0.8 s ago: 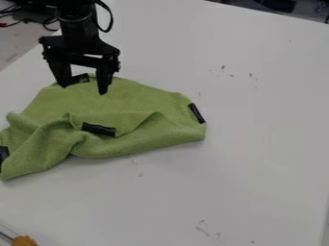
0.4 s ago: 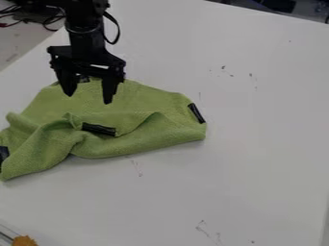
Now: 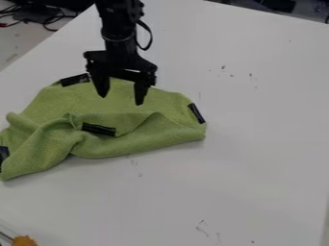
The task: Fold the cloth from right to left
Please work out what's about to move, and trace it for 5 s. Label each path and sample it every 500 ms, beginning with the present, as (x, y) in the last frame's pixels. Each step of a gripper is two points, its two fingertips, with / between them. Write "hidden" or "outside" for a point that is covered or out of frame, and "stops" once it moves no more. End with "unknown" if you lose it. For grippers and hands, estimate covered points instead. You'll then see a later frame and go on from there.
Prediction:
green cloth with black tape: (96, 122) (96, 122) (96, 122) (96, 122) (96, 122) (96, 121) (87, 121) (78, 122) (65, 126) (55, 130) (57, 129)
black robot gripper: (103, 97)/(139, 105) (146, 103)/(181, 111) (174, 108)/(208, 116) (174, 112)/(207, 119) (174, 114)/(200, 120) (181, 113)/(193, 116) (168, 91)/(175, 93) (117, 86)/(124, 86) (58, 118)/(72, 119) (13, 145)/(37, 145) (16, 126)/(50, 119)

